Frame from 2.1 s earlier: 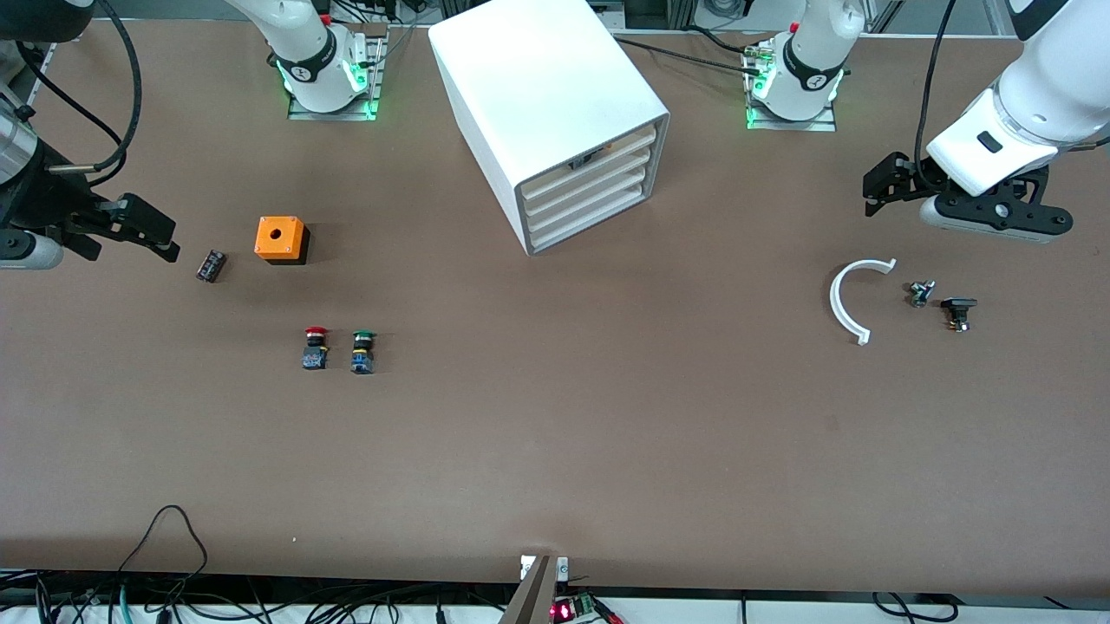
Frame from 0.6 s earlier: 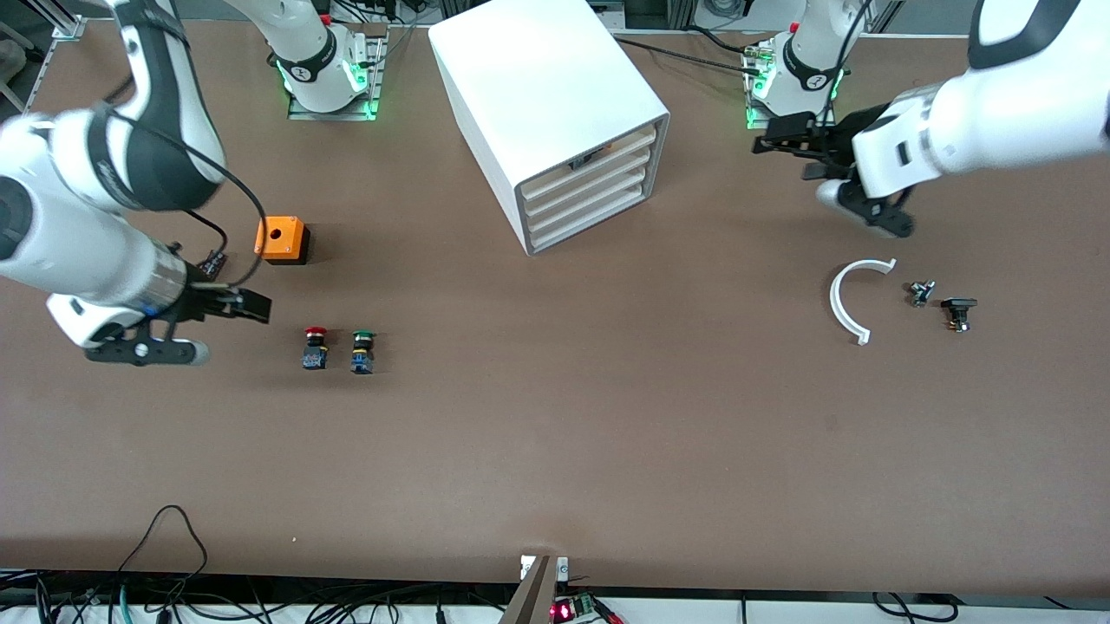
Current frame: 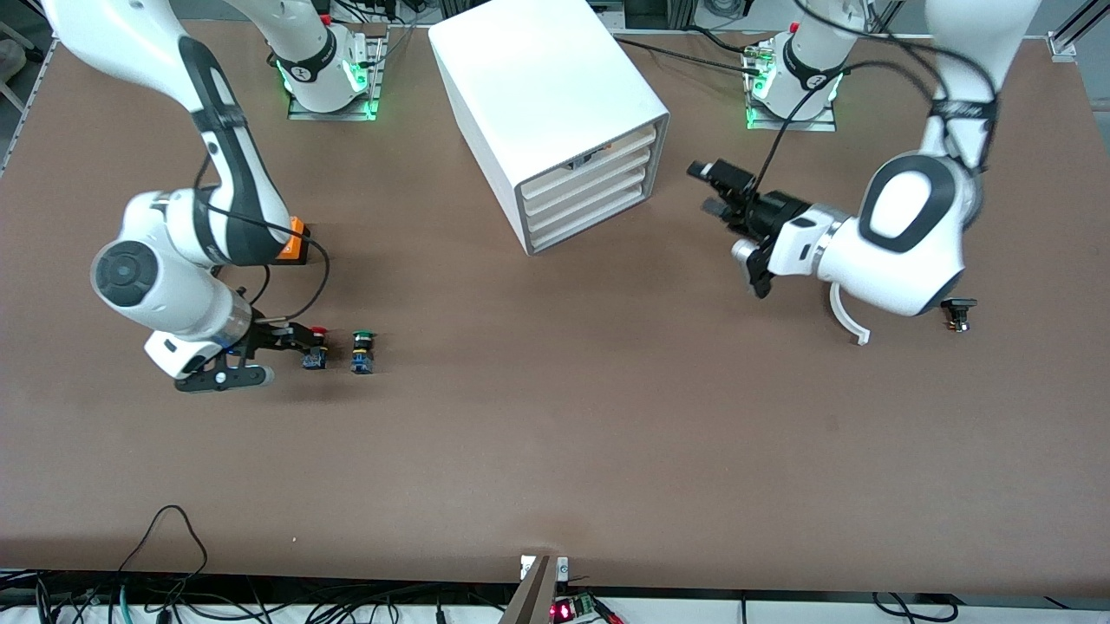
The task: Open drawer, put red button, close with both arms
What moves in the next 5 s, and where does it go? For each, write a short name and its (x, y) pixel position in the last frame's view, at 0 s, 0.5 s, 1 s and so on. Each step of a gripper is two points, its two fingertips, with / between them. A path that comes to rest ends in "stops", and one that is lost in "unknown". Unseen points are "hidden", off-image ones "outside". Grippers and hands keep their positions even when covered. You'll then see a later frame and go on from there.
red push button: (314, 348) (314, 348) (314, 348) (314, 348) (333, 345) (367, 338) (401, 331) (465, 307) (538, 279) (611, 250) (615, 253)
white drawer: (569, 146) (569, 146) (569, 146) (569, 146) (577, 158) (592, 179) (607, 201) stops
robot's left gripper: (691, 168)/(704, 201) (656, 175)/(659, 195) (635, 169)/(638, 187) (617, 159)/(620, 176) (617, 165)/(618, 171) (635, 182)/(636, 187) (670, 223)/(671, 228) (696, 209)/(700, 238) (765, 168)/(793, 202) (834, 174)/(897, 197) (827, 252)/(893, 271)
robot's right gripper: (251, 353)/(302, 349) (278, 359)/(325, 355) (291, 357)/(325, 354) (299, 359)/(319, 357) (292, 360)/(312, 360) (318, 353)/(340, 358) (379, 341)/(398, 352) (465, 329)/(480, 345) (544, 290)/(558, 307) (595, 247)/(606, 264) (603, 245)/(617, 270)

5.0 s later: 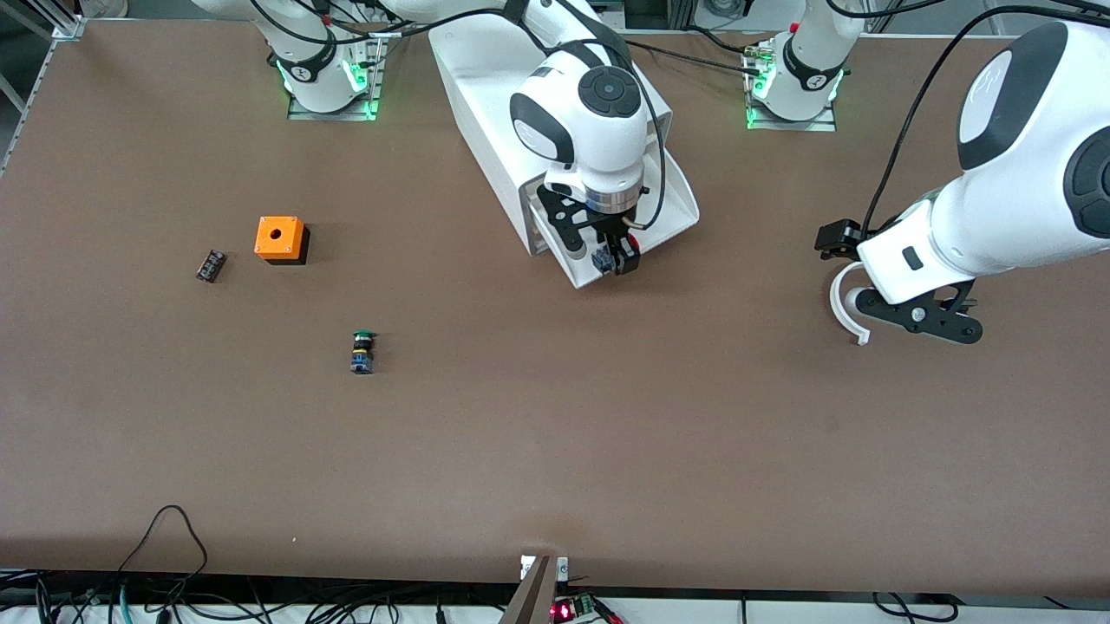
red push button: (616, 253) (616, 253) (616, 253) (616, 253) (615, 252) (607, 243) (586, 219) (575, 200) (571, 192) stops
white drawer: (610, 206) (610, 206) (610, 206) (610, 206) (609, 205) (602, 197) (583, 172) (572, 154) (569, 147) stops
robot's left gripper: (827, 252)/(893, 271) (807, 273)/(874, 279) (745, 315)/(802, 304) (661, 300)/(711, 280) (629, 281)/(674, 265) (619, 269)/(663, 254) (592, 239)/(635, 223) (578, 218)/(619, 201) (575, 210)/(617, 193) (600, 211)/(646, 191) (717, 232)/(778, 226)
robot's right gripper: (602, 244)/(618, 270) (576, 259)/(610, 295) (450, 327)/(498, 353) (330, 362)/(381, 375) (243, 354)/(299, 352) (204, 298)/(262, 295) (158, 244)/(221, 239) (136, 231)/(202, 229) (118, 232)/(184, 233) (102, 238)/(170, 239) (102, 243)/(171, 244)

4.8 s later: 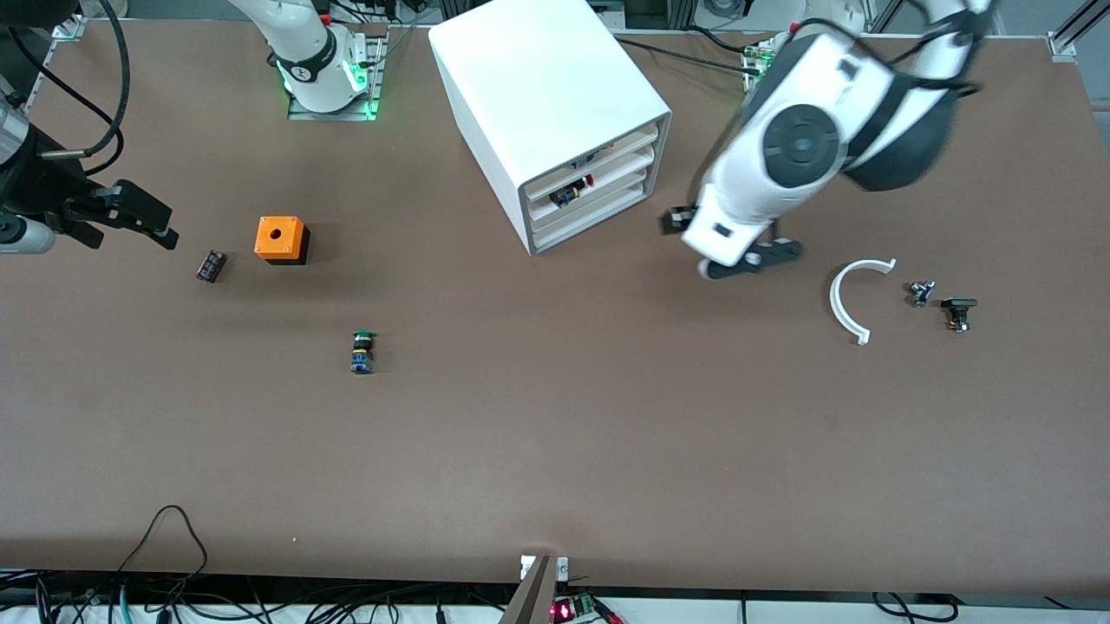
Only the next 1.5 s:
robot's left gripper: (675, 227)/(730, 213) (803, 244)/(872, 252) (859, 249)/(927, 260) (885, 221)/(953, 228)

